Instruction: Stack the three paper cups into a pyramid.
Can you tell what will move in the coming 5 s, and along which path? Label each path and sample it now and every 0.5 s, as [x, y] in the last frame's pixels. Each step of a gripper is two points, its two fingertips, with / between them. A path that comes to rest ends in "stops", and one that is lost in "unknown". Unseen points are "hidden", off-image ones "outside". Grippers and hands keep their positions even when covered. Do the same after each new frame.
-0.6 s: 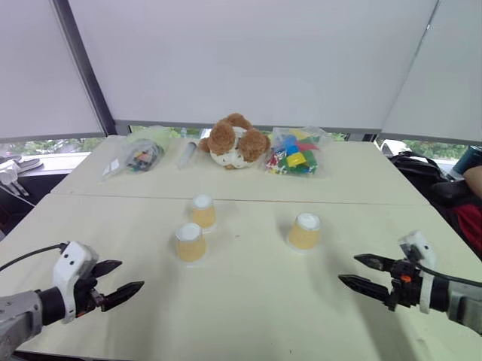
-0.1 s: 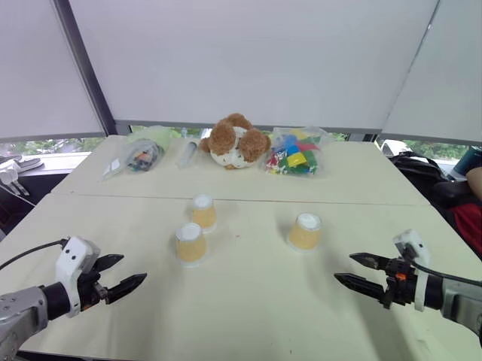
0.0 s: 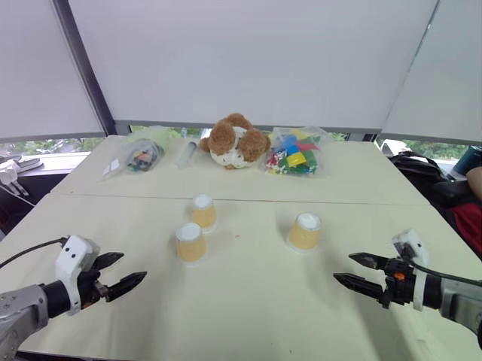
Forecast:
tan paper cup: [191, 244] [191, 244] [191, 244] [215, 248] [239, 251] [259, 253] [263, 253] stops
tan paper cup: [203, 214] [203, 214] [203, 214] [203, 214] [203, 214] [204, 213] [209, 212] [210, 210] [216, 224] [226, 247] [230, 247]
left gripper: [148, 272]/[124, 254] [177, 258]/[159, 236] [203, 244]/[191, 219] [225, 246]/[212, 218] [247, 247]/[234, 217] [257, 241]/[244, 212] [219, 211]/[204, 191] [221, 202]/[210, 187] [230, 216]/[221, 202] [240, 240]/[233, 222] [245, 242]/[238, 223]
right gripper: [333, 275]/[348, 256] [319, 271]/[332, 248] [307, 269]/[317, 242] [306, 272]/[318, 245] [305, 275]/[318, 248] [305, 274]/[318, 248] [303, 262]/[316, 236] [304, 261]/[318, 236] [304, 262]/[319, 237] stops

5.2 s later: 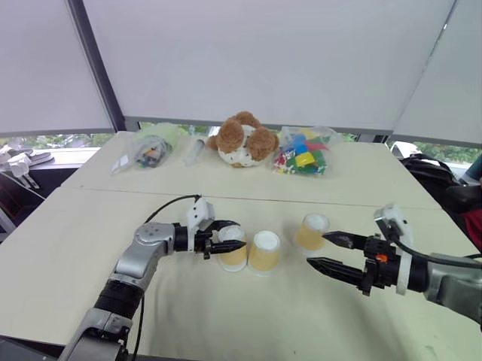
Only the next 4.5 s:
tan paper cup: [311, 233] [311, 233] [311, 233] [311, 233] [309, 231] [274, 212] [251, 211] [248, 223] stops
left gripper: [246, 244]/[240, 224] [242, 244]/[232, 215] [213, 247]/[204, 215] [197, 250]/[188, 216] [199, 250]/[189, 216] [193, 254]/[183, 221] [191, 259]/[180, 227] [191, 257]/[180, 225] [191, 252]/[180, 221] [191, 249]/[179, 220]
right gripper: [307, 259]/[322, 235] [307, 258]/[322, 235] [306, 239]/[323, 222] [303, 228]/[322, 214] [302, 225]/[321, 213] [266, 205]/[283, 190] [241, 204]/[257, 187] [240, 212]/[256, 194] [247, 207]/[263, 187] [267, 196]/[281, 174]

